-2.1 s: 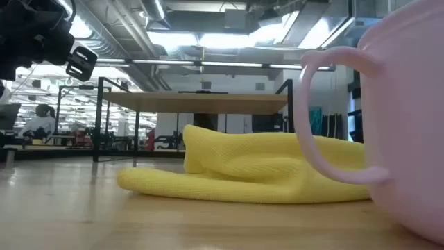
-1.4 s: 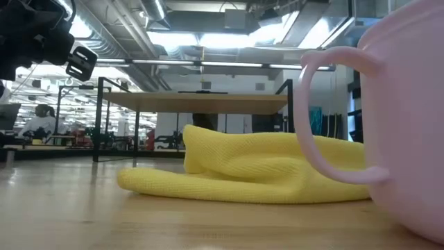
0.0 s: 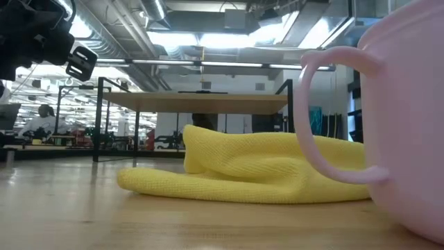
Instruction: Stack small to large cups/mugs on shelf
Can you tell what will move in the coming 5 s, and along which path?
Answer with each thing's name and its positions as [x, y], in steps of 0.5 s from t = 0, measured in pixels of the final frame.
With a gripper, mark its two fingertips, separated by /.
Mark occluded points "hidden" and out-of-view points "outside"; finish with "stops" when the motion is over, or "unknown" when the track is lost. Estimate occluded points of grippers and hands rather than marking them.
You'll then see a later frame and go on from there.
robot's right gripper: outside outside outside outside outside outside outside [312, 33]/[321, 37] [308, 77]/[313, 78] [308, 94]/[311, 96] [298, 102]/[301, 102]

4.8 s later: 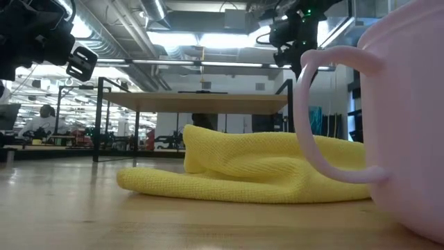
teal textured glass: [308, 131] [308, 131] [309, 130] [312, 124] [315, 119] [291, 80] [268, 47] [264, 45] [265, 49] [266, 53] [266, 54]
robot's right gripper: [299, 96]/[301, 97] [297, 105]/[300, 105] [308, 113]/[312, 113] [311, 116]/[312, 116] [311, 109]/[311, 108] [291, 65]/[291, 66] [273, 26]/[273, 26] [270, 8]/[270, 8] [273, 31]/[273, 31] stops

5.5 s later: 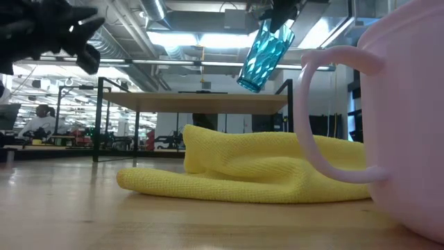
teal textured glass: [266, 55] [266, 55] [266, 55] [260, 50] [252, 58] [250, 56] [255, 59] [257, 61] [259, 62] [257, 63] [253, 62]
robot's left gripper: [102, 19]/[96, 13] outside outside [209, 37]/[209, 37] [219, 63]/[219, 62] [226, 68]/[226, 68] [232, 81]/[232, 81] [235, 79]/[235, 79] [237, 91]/[237, 91] [231, 93]/[231, 93] [227, 95]/[227, 95]
robot's right gripper: [271, 33]/[271, 34] [271, 33]/[271, 34] [271, 33]/[271, 34] [270, 29]/[269, 29] [262, 39]/[262, 40] [262, 38]/[262, 38] [264, 39]/[264, 39] [265, 43]/[264, 44] [262, 42]/[261, 43] [256, 42]/[256, 42] [250, 39]/[249, 39]

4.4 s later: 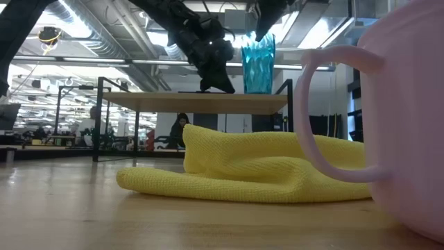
teal textured glass: [258, 63] [254, 62] [251, 62] stops
robot's left gripper: [231, 92]/[231, 92] [229, 94]/[229, 94] [225, 96]/[225, 96] [225, 96]/[225, 96] [223, 89]/[223, 89] [223, 89]/[223, 89] [223, 89]/[223, 89] [222, 90]/[222, 89] [226, 72]/[227, 71] outside outside
robot's right gripper: [257, 42]/[256, 42] [250, 39]/[249, 39] [251, 40]/[250, 40] [251, 40]/[250, 40] [251, 42]/[251, 42] [249, 41]/[249, 41] [249, 39]/[249, 40] [249, 31]/[249, 33] outside outside outside/[332, 7]

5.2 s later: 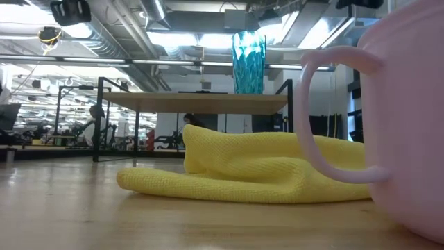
robot's right gripper: outside/[335, 9] outside outside outside outside outside outside outside outside outside outside

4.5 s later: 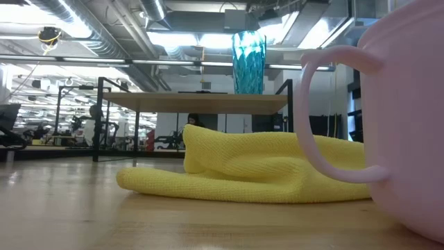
red and white patterned cup: hidden hidden hidden [63, 7] [154, 26] [180, 51] [187, 67] [187, 70] stops
robot's left gripper: outside outside outside outside [169, 24]/[168, 24] [192, 43]/[192, 43] [195, 61]/[194, 60] [194, 63]/[193, 63] [193, 64]/[192, 63] stops

